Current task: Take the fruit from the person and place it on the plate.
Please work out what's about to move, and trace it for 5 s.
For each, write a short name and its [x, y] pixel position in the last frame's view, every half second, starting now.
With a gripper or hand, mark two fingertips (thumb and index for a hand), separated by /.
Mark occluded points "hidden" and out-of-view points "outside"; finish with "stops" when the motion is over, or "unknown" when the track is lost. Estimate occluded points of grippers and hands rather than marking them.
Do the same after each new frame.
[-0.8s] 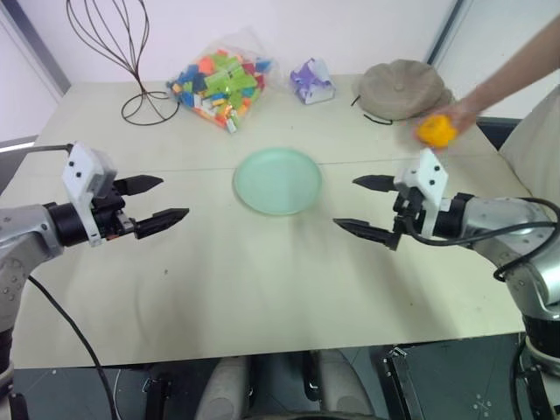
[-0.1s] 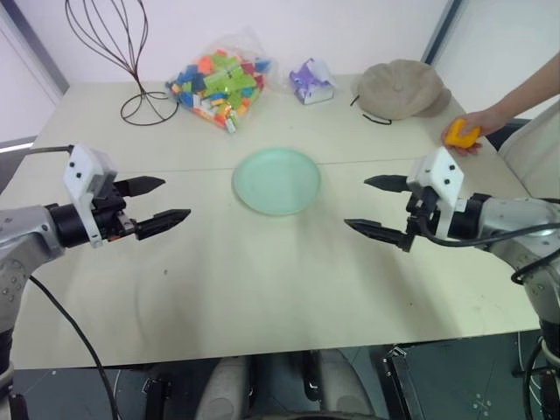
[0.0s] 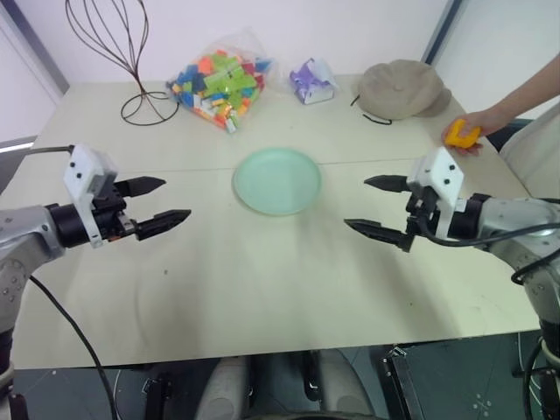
orange fruit: [461, 134] [448, 129] [396, 119] [356, 115] [317, 111] [308, 111] [307, 114] [307, 120] [293, 149] [275, 164] [260, 177]
left gripper: [166, 182]/[192, 211] [168, 179]/[194, 208] [169, 175]/[195, 204] [172, 169]/[198, 199] [175, 164]/[201, 194] [177, 162]/[203, 193] [174, 163]/[201, 195] [172, 165]/[200, 197] [173, 167]/[201, 199] [177, 173]/[204, 204] [179, 177]/[207, 208]
right gripper: [363, 181]/[343, 220] [365, 180]/[344, 219] [362, 171]/[342, 199] [352, 154]/[334, 154] [342, 136]/[327, 109] [321, 132]/[306, 100] [312, 130]/[300, 104] [308, 132]/[296, 114] [298, 141]/[282, 147] [295, 138]/[273, 155] [293, 136]/[266, 161]
person's hand: [459, 134]/[442, 138] [442, 119]/[430, 135] [400, 107]/[380, 125] [369, 103]/[334, 121] [338, 100]/[288, 117] [330, 103]/[276, 119] [329, 108]/[276, 121] [398, 121]/[362, 120] [476, 134]/[447, 128] outside outside

